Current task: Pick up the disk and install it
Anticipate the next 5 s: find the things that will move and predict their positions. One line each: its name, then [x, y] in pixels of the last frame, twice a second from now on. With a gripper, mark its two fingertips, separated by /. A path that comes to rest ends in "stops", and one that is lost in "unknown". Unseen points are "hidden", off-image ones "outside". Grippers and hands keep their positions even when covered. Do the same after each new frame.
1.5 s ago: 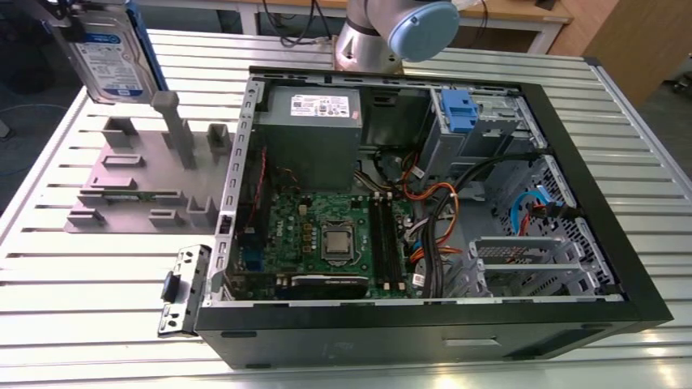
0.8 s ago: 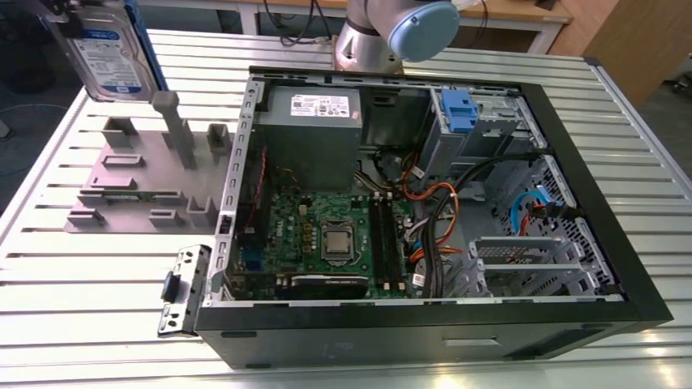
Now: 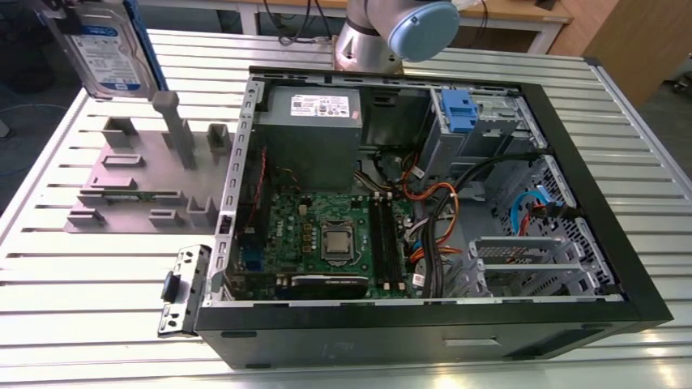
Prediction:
hard disk in blue caddy: [109, 48] [108, 46] [107, 44] [106, 41] [106, 39] [105, 37] [104, 34] [104, 32] [102, 30] stops
gripper: [84, 21]/[75, 33] [82, 19]/[74, 31] [81, 16]/[72, 28] [79, 13]/[71, 24] [78, 10]/[69, 22] [77, 7]/[68, 19] [75, 3]/[66, 15] [73, 0]/[64, 12] outside/[63, 8] outside/[61, 5] outside/[59, 2]

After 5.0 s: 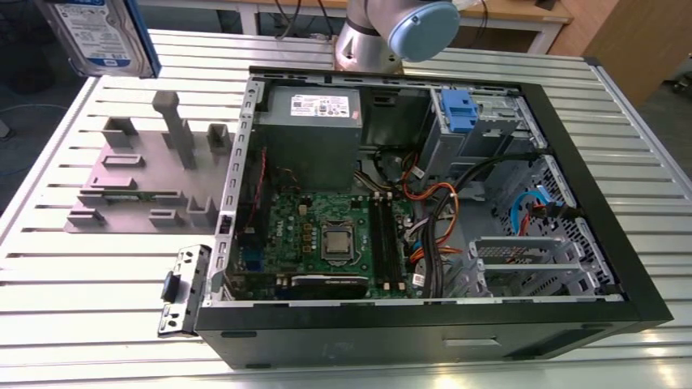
hard disk in blue caddy: [101, 25] [100, 23] [99, 20] [98, 18] [97, 16] [96, 14] [96, 12] [94, 10] stops
gripper: outside/[59, 2] outside outside outside outside outside outside outside outside outside outside

